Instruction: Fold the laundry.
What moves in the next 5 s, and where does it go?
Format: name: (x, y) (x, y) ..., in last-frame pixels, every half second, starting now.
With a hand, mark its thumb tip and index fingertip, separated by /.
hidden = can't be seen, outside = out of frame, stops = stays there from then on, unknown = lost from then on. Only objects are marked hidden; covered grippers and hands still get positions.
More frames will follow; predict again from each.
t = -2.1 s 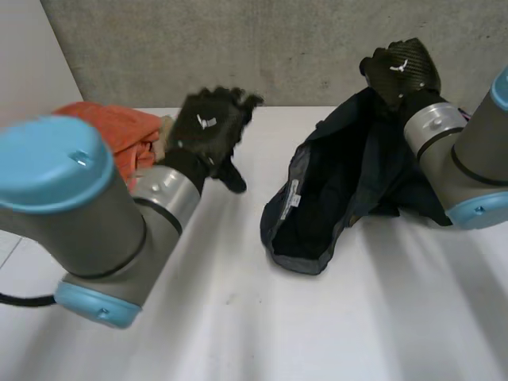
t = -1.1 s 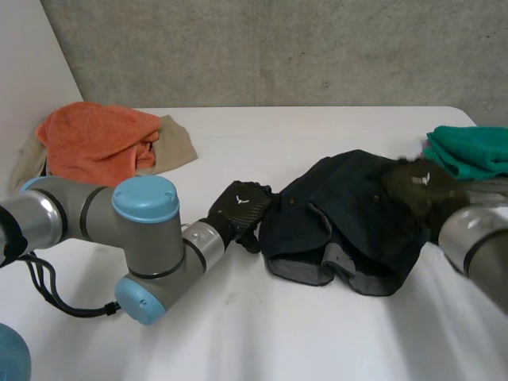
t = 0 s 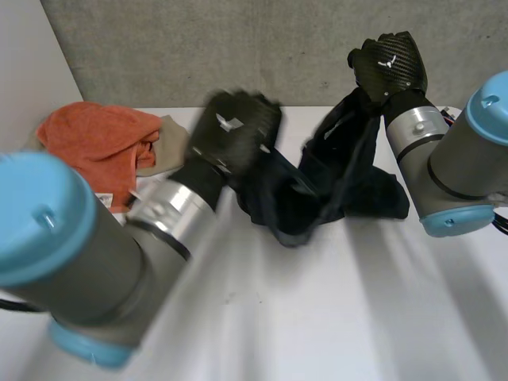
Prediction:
dark navy shorts: (325, 176) (343, 218) (343, 218) (328, 180) (287, 140) (263, 187) (260, 225) stops
left robot hand: (258, 171)/(276, 127) (337, 214)/(359, 139) (238, 225)/(263, 160) (237, 189)/(259, 142) (166, 78)/(184, 43) (170, 52)/(176, 0) (190, 201)/(201, 132) (180, 310)/(201, 255) (177, 321)/(197, 274) (177, 326)/(198, 271) (180, 337)/(201, 294)
right robot hand: (367, 97)/(353, 67) (418, 157)/(408, 93) (388, 266)/(369, 199) (379, 218)/(361, 170) outside (334, 98)/(335, 13) (361, 204)/(342, 133) (379, 268)/(351, 219) (383, 258)/(360, 222) (388, 249)/(368, 215) (386, 245)/(372, 215)

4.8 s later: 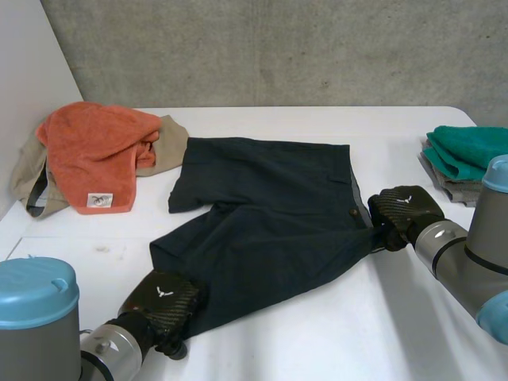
dark navy shorts: (261, 228) (264, 219) (275, 196) (282, 202) (288, 208) (293, 214) (296, 220) (298, 226) (298, 231) (294, 231) (290, 218)
left robot hand: (180, 354)/(203, 302) (170, 296)/(190, 260) (138, 203)/(163, 153) (170, 204)/(195, 146) (203, 206)/(226, 138) (230, 211)/(251, 140) (249, 223)/(268, 157) (267, 236)/(285, 174) (284, 237)/(308, 172) (298, 224)/(341, 143) (304, 211)/(359, 121)
right robot hand: (386, 244)/(372, 214) (396, 234)/(380, 203) (433, 190)/(410, 156) (417, 218)/(398, 182) (400, 247)/(385, 209) (385, 261)/(371, 219) (370, 254)/(354, 205) (355, 246)/(337, 191) (340, 252)/(319, 191) (324, 278)/(302, 214) (315, 261)/(297, 206)

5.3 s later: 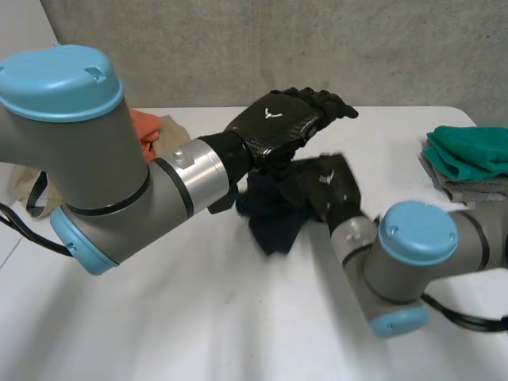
dark navy shorts: (286, 198) (468, 57) (481, 144) (482, 146) stops
orange towel: (97, 152) (97, 152) (97, 152) (97, 152) (97, 152) (98, 151) (264, 198) (292, 240) (292, 240) (303, 203) (302, 217)
left robot hand: (300, 202)/(356, 115) (290, 173)/(341, 79) (291, 185)/(341, 94) (211, 160)/(244, 79) (106, 125)/(115, 59) (105, 150)/(109, 123) (300, 203)/(314, 169) (253, 246)/(290, 184) (172, 217)/(194, 175) (150, 152)/(161, 128) (167, 177)/(179, 150)
right robot hand: (316, 214)/(305, 175) (505, 78)/(488, 36) outside outside (414, 183)/(389, 102) (398, 240)/(371, 169) (411, 228)/(388, 152) (385, 260)/(360, 189) (327, 323)/(300, 262) (406, 193)/(389, 156) (422, 214)/(401, 147)

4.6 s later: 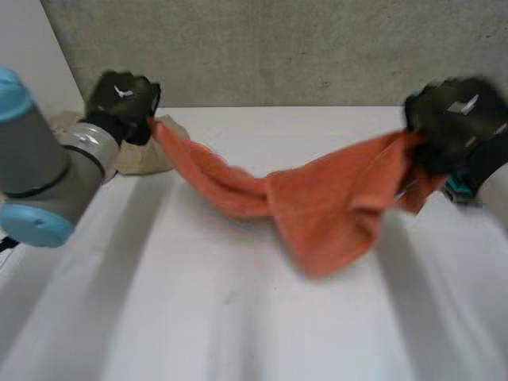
orange towel: (306, 194) (302, 223) (302, 221) (282, 184) (288, 70) (287, 174) (295, 183) (294, 168) (262, 187) (286, 75) (281, 166)
left robot hand: (144, 138)/(154, 113) (172, 187)/(186, 159) (174, 188)/(187, 159) (81, 113)/(89, 79) (88, 20)/(94, 13) (141, 185)/(153, 155) (140, 188)/(152, 155) (128, 161)/(137, 131) (46, 115)/(57, 83) (81, 14)/(86, 0) (91, 179)/(110, 153)
right robot hand: (425, 163)/(410, 127) (421, 226)/(399, 152) (337, 270)/(326, 240) (481, 157)/(462, 131) (465, 31)/(464, 22) (400, 210)/(383, 187) (392, 250)/(381, 211) (420, 210)/(413, 187) (506, 119)/(497, 89) (488, 10)/(492, 0) (468, 174)/(450, 152)

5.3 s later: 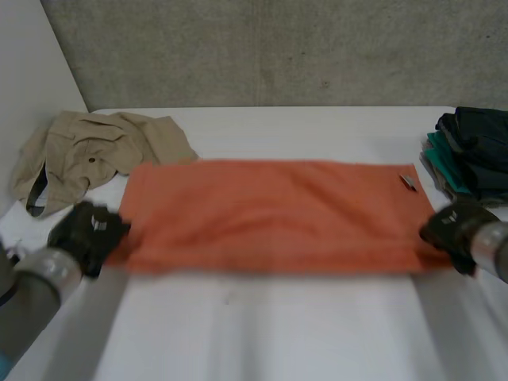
orange towel: (278, 217) (284, 227) (286, 231) (288, 233) (297, 239) (267, 242) (261, 242) (266, 243) (279, 247) (252, 249) (250, 250)
left robot hand: (97, 271)/(124, 238) (134, 220)/(149, 191) (139, 207)/(156, 150) (143, 217)/(161, 147) (130, 202)/(144, 123) (142, 204)/(159, 123) (233, 255)/(263, 184) (205, 232)/(216, 165) (180, 221)/(195, 141) (162, 210)/(168, 125) (219, 206)/(227, 120)
right robot hand: (457, 266)/(426, 237) (427, 207)/(408, 181) (424, 209)/(405, 158) (459, 233)/(442, 200) (398, 193)/(376, 161) (288, 242)/(251, 183) (322, 274)/(296, 212) (346, 273)/(325, 233) (367, 262)/(349, 226) (210, 273)/(188, 220) (303, 255)/(280, 173)

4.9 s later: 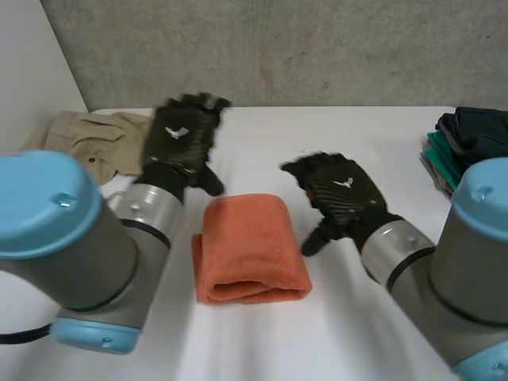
orange towel: (251, 249) (245, 251) (245, 251) (244, 251) (317, 215) (410, 170) (502, 125) stops
left robot hand: (219, 192)/(229, 103) (218, 279)/(221, 208) (225, 202)/(254, 121) (248, 212)/(293, 125) (248, 208)/(295, 117) (242, 201)/(287, 108) (237, 193)/(279, 98) (245, 196)/(292, 97) (183, 163)/(213, 68) (83, 134)/(86, 67) (84, 173)/(89, 130)
right robot hand: (306, 252)/(283, 167) (290, 275)/(268, 207) (291, 267)/(260, 191) (267, 304)/(234, 235) outside outside outside outside outside (367, 222)/(332, 146) (362, 276)/(321, 206)

